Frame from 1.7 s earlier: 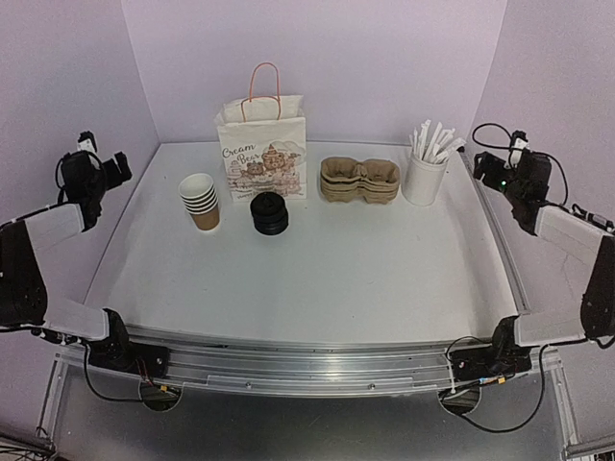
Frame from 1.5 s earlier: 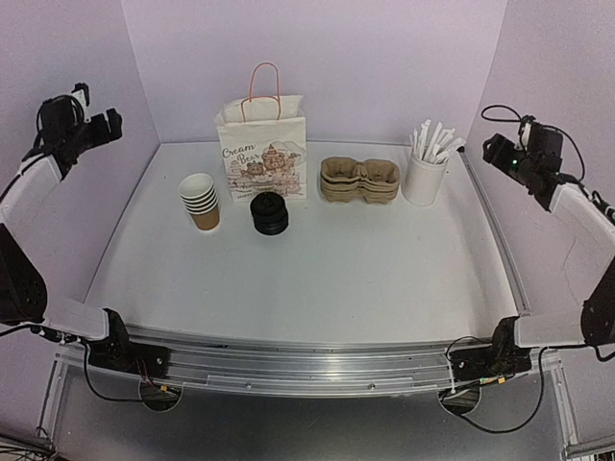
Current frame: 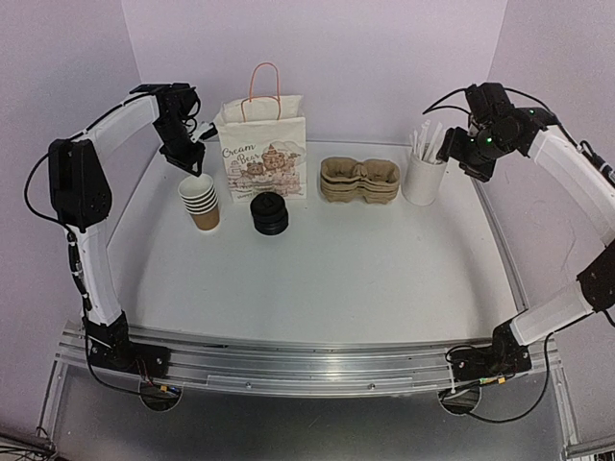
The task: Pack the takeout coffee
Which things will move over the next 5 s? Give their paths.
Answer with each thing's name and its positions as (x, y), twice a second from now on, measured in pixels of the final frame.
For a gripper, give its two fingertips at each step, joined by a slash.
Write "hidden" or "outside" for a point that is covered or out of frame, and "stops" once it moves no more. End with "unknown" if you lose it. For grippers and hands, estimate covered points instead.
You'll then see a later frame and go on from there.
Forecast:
brown paper cup: (199, 194) (200, 193) (207, 189) (205, 190) (203, 187) (195, 153) (234, 152) (269, 202) (282, 254) (284, 258) (285, 261)
left gripper: (196, 177)/(200, 175) (196, 180)/(199, 178) (195, 179)/(198, 177) (192, 179)/(195, 177) (189, 178)/(192, 176) (179, 144)/(182, 142) (219, 138)/(223, 136) (259, 184)/(263, 182) (275, 234)/(280, 233) (269, 225)/(286, 221) (262, 206)/(284, 202)
right gripper: (439, 159)/(447, 148) (438, 158)/(446, 147) (436, 158)/(444, 147) (409, 162)/(418, 151) (297, 178)/(306, 169) (252, 179)/(261, 171) (294, 159)/(304, 152) (340, 156)/(350, 149) (368, 167)/(377, 159) (361, 167)/(370, 159) (355, 166)/(363, 160)

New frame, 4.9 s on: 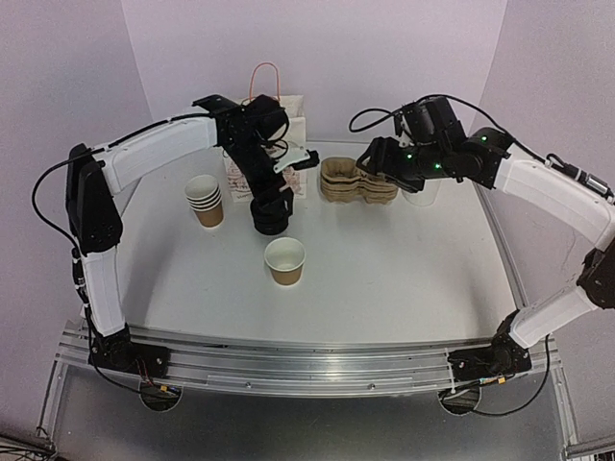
black cup lid: (268, 206) (268, 206) (268, 206) (268, 206) (268, 206) (268, 206) (268, 206) (268, 205) (267, 203) (269, 210) (276, 229)
left gripper: (264, 218)/(290, 213) (262, 206)/(276, 202) (265, 209)/(275, 206) (267, 211)/(274, 208) (267, 211)/(274, 208) (267, 211)/(274, 208) (267, 211)/(273, 208) (266, 208)/(272, 206) (266, 206)/(272, 204) (267, 212)/(273, 210) (274, 231)/(281, 228)
right gripper: (357, 166)/(365, 159) (350, 167)/(358, 160) (349, 167)/(357, 160) (349, 167)/(357, 160) (349, 168)/(357, 162) (349, 170)/(357, 164) (350, 171)/(357, 164) (350, 172)/(357, 165) (350, 172)/(357, 166) (349, 173)/(356, 167) (346, 177)/(353, 171)

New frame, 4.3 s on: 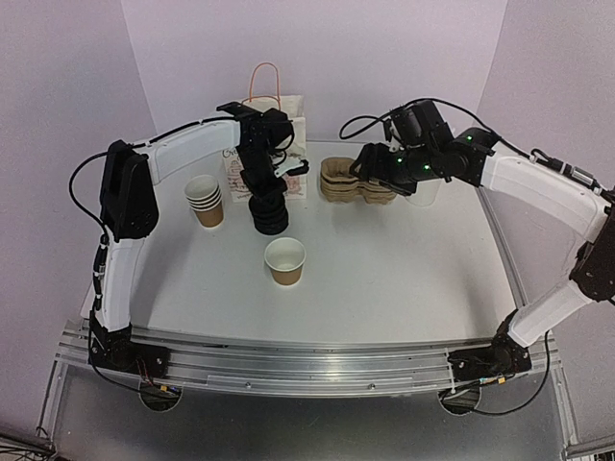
black cup lid: (266, 204) (274, 223) (281, 242) (286, 251) (287, 255) (285, 254) stops
left gripper: (265, 206)/(271, 204) (272, 224)/(279, 222) (278, 243)/(286, 240) (282, 252)/(291, 249) (283, 256)/(292, 253) (281, 255)/(290, 252) (279, 254)/(291, 250) (275, 257)/(297, 250) (240, 221)/(249, 217) (255, 250)/(261, 222) (266, 256)/(271, 226)
right gripper: (350, 172)/(357, 165) (347, 176)/(354, 169) (344, 180)/(350, 173) (340, 184)/(346, 177) (339, 186)/(345, 179) (339, 188)/(344, 181) (338, 190)/(343, 184) (334, 195)/(339, 189) (309, 208)/(313, 204) (293, 227)/(297, 223) (288, 238)/(291, 235)

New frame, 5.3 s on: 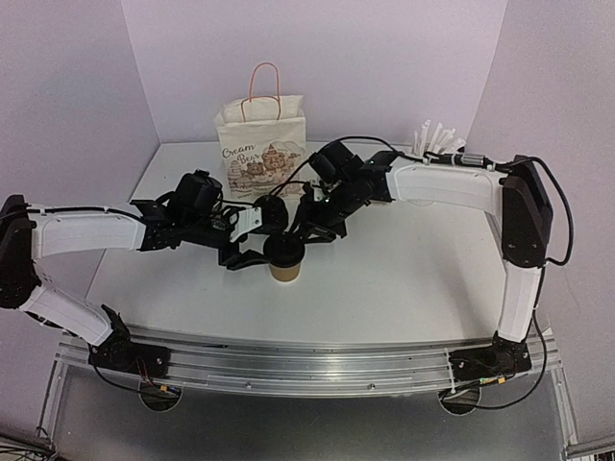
brown paper cup: (284, 258) (283, 258) (283, 259) (282, 259) (282, 260) (281, 260) (281, 261) (283, 263) (283, 264) (284, 272) (284, 274)
black cup lid: (284, 250) (283, 250) (283, 250) (282, 251) (282, 251) (281, 251) (281, 252) (283, 255) (283, 256) (283, 263) (283, 265)
left gripper: (270, 260)/(274, 230) (269, 262)/(273, 232) (263, 268)/(268, 237) (257, 278)/(263, 244) (258, 275)/(263, 246) (259, 273)/(264, 248) (260, 271)/(265, 250) (261, 272)/(266, 251) (260, 273)/(266, 253) stops
right gripper: (287, 240)/(291, 237) (283, 239)/(287, 236) (283, 241)/(287, 238) (281, 242)/(285, 239) (280, 241)/(284, 238) (279, 241)/(283, 238) (279, 240)/(283, 237) (278, 238)/(282, 236) (283, 242)/(287, 239) (278, 247)/(282, 244) (277, 248)/(281, 245)

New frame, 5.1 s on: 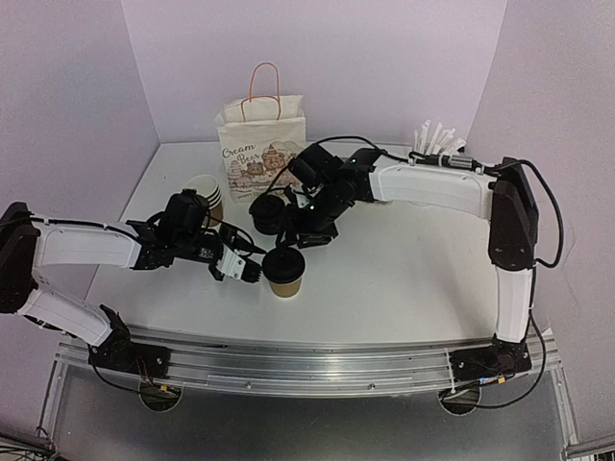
left gripper: (259, 277)/(267, 253) (256, 274)/(264, 246) (258, 279)/(267, 252) (261, 284)/(269, 257) (264, 284)/(269, 260) (267, 283)/(270, 263) (269, 281)/(270, 265) (271, 282)/(271, 267) (271, 284)/(271, 269) (263, 289)/(265, 267) (256, 293)/(260, 265)
right gripper: (277, 248)/(281, 245) (272, 242)/(276, 239) (276, 253)/(280, 250) (279, 258)/(283, 255) (280, 260)/(284, 258) (282, 262)/(285, 259) (283, 263)/(286, 260) (283, 263)/(286, 260) (282, 263)/(286, 261) (278, 265)/(282, 262) (277, 264)/(281, 261)

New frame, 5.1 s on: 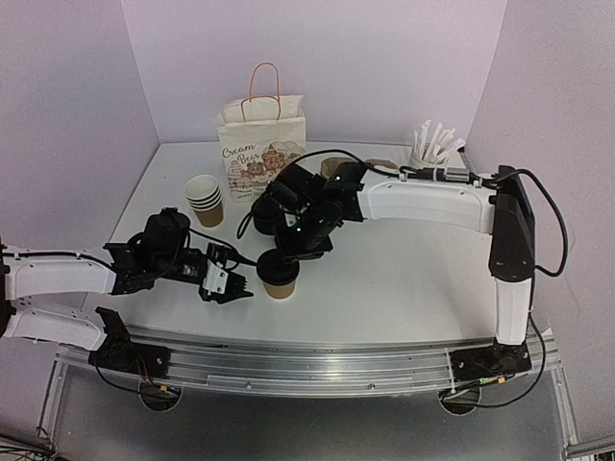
left gripper: (254, 294)/(258, 264) (261, 255)/(257, 240) (256, 266)/(257, 259) (256, 267)/(257, 261) (257, 264)/(258, 258) (260, 262)/(260, 256) (265, 268)/(265, 263) (265, 291)/(264, 281) (258, 305)/(257, 282) (260, 307)/(261, 283) (261, 297)/(264, 279)

